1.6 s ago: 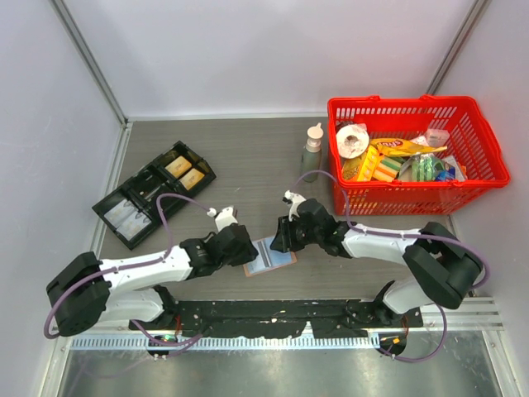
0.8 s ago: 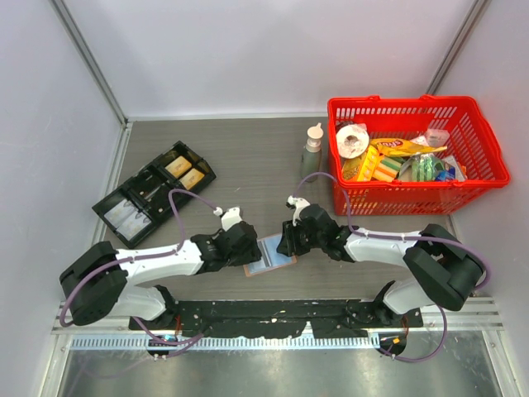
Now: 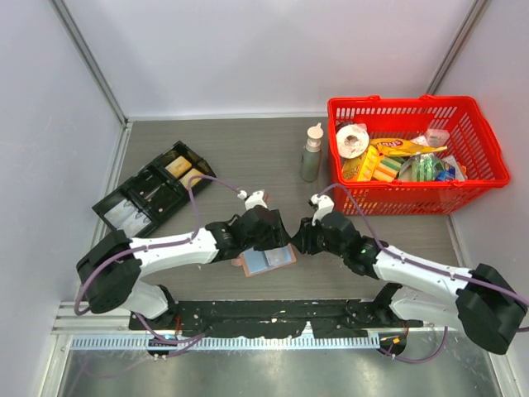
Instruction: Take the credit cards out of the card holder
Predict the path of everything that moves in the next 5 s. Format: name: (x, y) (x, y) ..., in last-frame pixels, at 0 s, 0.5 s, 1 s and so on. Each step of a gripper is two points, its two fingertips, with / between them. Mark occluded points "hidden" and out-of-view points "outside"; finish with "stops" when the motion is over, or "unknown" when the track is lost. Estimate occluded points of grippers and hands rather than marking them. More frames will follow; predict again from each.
white credit card: (276, 251) (276, 251) (275, 251) (275, 251) (274, 251) (269, 251) (263, 251) (260, 251) (264, 256) (268, 254) (270, 236)
robot's left gripper: (275, 241)/(290, 238) (254, 254)/(265, 250) (261, 248)/(270, 244) (267, 248)/(275, 244) (268, 248)/(268, 248) (261, 248)/(261, 248) (250, 249)/(250, 249) (260, 246)/(260, 246) (266, 253)/(266, 253) (250, 234)/(266, 247) (246, 227)/(262, 233)
robot's right gripper: (292, 240)/(298, 238) (277, 246)/(281, 244) (282, 248)/(284, 247) (283, 248)/(284, 247) (282, 248)/(284, 247) (282, 247)/(283, 247) (281, 243)/(287, 241) (270, 244)/(277, 231) (268, 251)/(270, 240) (271, 243)/(271, 243) (281, 221)/(281, 221)

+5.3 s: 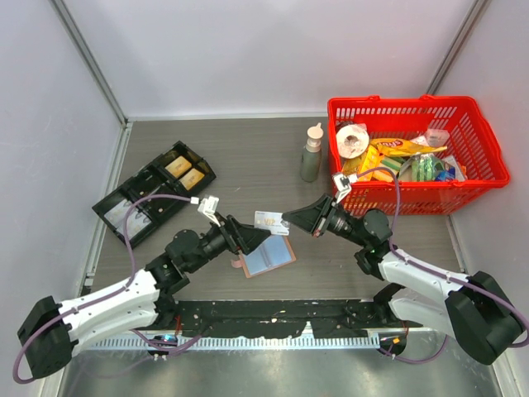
white credit card: (271, 223) (273, 225) (274, 226) (253, 210) (168, 207) (139, 213) (134, 220) stops
robot's left gripper: (258, 227)/(269, 230) (263, 222)/(269, 224) (265, 220)/(268, 221) (256, 211)/(256, 211) (158, 201)/(158, 201) (127, 220)/(127, 220) (128, 219)/(131, 213) (122, 208)/(136, 189) (210, 239)/(230, 231) (233, 261)/(244, 258) (238, 266)/(239, 266)
robot's right gripper: (283, 215)/(283, 215) (285, 217)/(285, 217) (286, 217)/(286, 217) (289, 220)/(290, 216) (295, 221)/(309, 213) (300, 226)/(315, 216) (300, 228)/(316, 217) (296, 230)/(311, 221) (276, 249)/(292, 237) (257, 259)/(272, 245) (249, 269)/(263, 253)

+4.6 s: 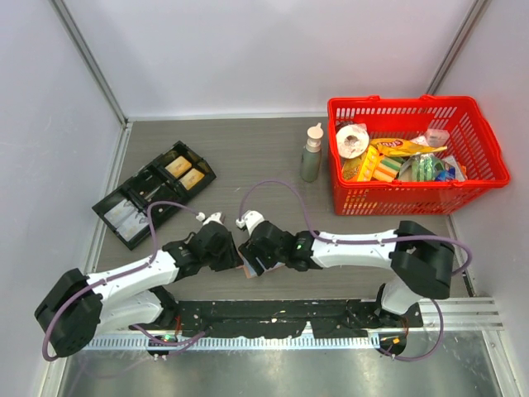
robot's left gripper: (236, 263)/(242, 262) (238, 266)/(239, 266) (240, 269)/(240, 269) (233, 271)/(234, 271) (222, 254)/(228, 252) (235, 240)/(248, 236) (246, 246)/(255, 241) (253, 245)/(258, 242) (261, 239)/(264, 238) (256, 243)/(256, 243) (241, 251)/(245, 249)
robot's right gripper: (251, 264)/(266, 248) (250, 268)/(264, 252) (262, 243)/(268, 238) (270, 235)/(280, 229) (260, 240)/(263, 237) (267, 244)/(268, 244) stops

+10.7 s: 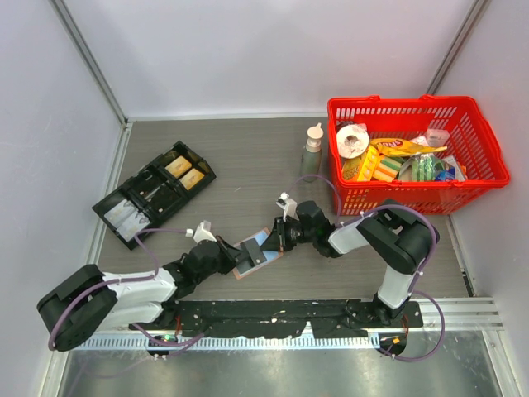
black credit card: (254, 252) (249, 248) (246, 245) (256, 250) (264, 252) (272, 225) (273, 212) (245, 200) (209, 193) (163, 197) (163, 198)
robot's left gripper: (247, 254)/(247, 254) (237, 254)/(237, 254) (243, 245)/(243, 245) (257, 249)/(257, 249) (261, 247)/(262, 248) (241, 220)/(259, 232) (252, 214)/(265, 219) (263, 212)/(263, 212) (187, 200)/(187, 200) (157, 202)/(157, 202) (155, 195)/(165, 183)
robot's right gripper: (262, 248)/(262, 248) (263, 248)/(263, 248) (266, 244)/(276, 237) (273, 244)/(277, 226) (274, 244)/(274, 244) (284, 218)/(284, 218) (287, 210)/(287, 210) (288, 208)/(289, 208) (292, 214)/(304, 209) (296, 217)/(309, 211) (296, 218)/(310, 212)

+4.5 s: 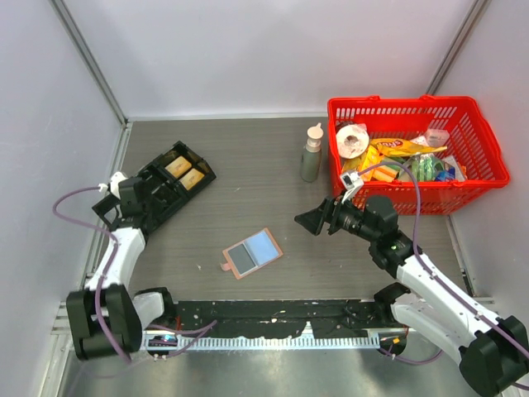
robot's left gripper: (158, 202)/(158, 202) (154, 195)/(165, 182) (162, 199)/(182, 185) (216, 252)/(236, 246) (219, 257)/(238, 251) (232, 252)/(250, 244) (232, 257)/(249, 247) (228, 257)/(246, 247) (236, 252)/(249, 246) (255, 242)/(267, 237) (244, 249)/(255, 245)
robot's right gripper: (296, 217)/(309, 211) (296, 218)/(310, 212) (287, 228)/(301, 221) (266, 250)/(278, 241) (257, 252)/(260, 250) (263, 247)/(264, 247) (264, 247)/(265, 247) (264, 247)/(266, 247) (265, 247)/(266, 246) (266, 246)/(267, 246) (273, 246)/(276, 245)

